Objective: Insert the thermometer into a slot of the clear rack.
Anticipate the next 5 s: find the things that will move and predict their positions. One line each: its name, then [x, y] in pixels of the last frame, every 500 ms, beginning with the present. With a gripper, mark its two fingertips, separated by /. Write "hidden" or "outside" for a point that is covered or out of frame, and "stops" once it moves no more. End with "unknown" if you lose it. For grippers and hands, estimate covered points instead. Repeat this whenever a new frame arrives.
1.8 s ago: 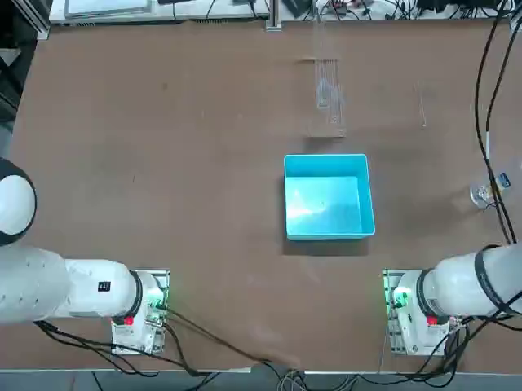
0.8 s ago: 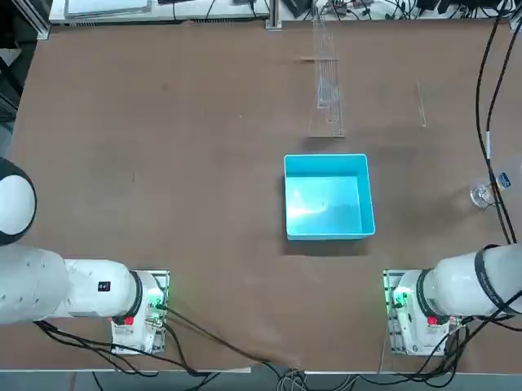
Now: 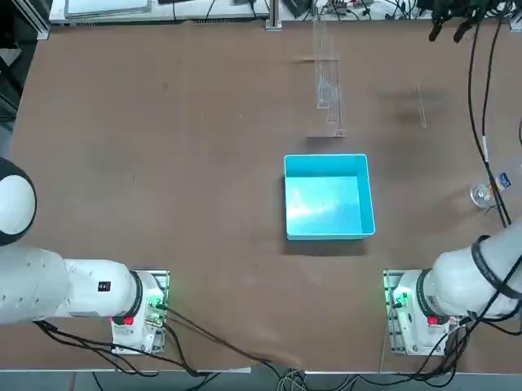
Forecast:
right gripper: [431, 41]/[456, 42] [427, 60]/[449, 63] [421, 77]/[440, 81] [420, 82]/[439, 85] [417, 90]/[435, 92] [414, 94]/[430, 97] [411, 97]/[427, 99] [411, 99]/[426, 101] [411, 100]/[425, 102] stops

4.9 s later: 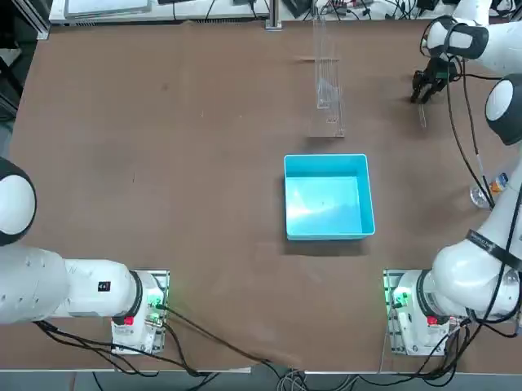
thin clear glass thermometer: [422, 104] [421, 103] [422, 92] [426, 72] [411, 62] [389, 63] [372, 64] [363, 66] [354, 67] [346, 68] [340, 70]
right gripper: [413, 102]/[423, 103] [413, 100]/[421, 102] [415, 88]/[422, 90] [418, 67]/[427, 68] [405, 55]/[414, 58] [383, 55]/[392, 59] [367, 56]/[374, 61] [357, 59]/[365, 64] [350, 59]/[357, 65] [342, 60]/[350, 65] [337, 62]/[344, 67]

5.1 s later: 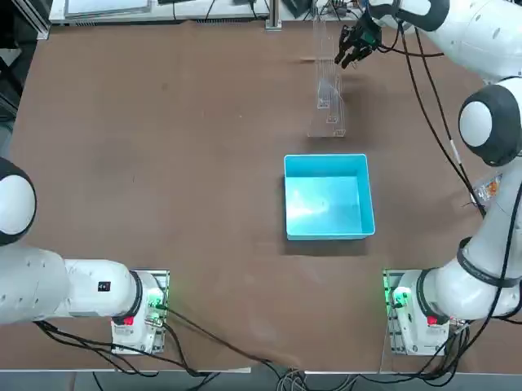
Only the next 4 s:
thin clear glass thermometer: [339, 70] [336, 72] [336, 73] [335, 75] [334, 78] stops
right gripper: [336, 63]/[343, 68] [333, 64]/[340, 70] [332, 66]/[340, 71] [331, 66]/[340, 72] [329, 63]/[343, 72] [338, 55]/[356, 64] [358, 45]/[378, 51] [385, 32]/[404, 37] [411, 19]/[430, 22]

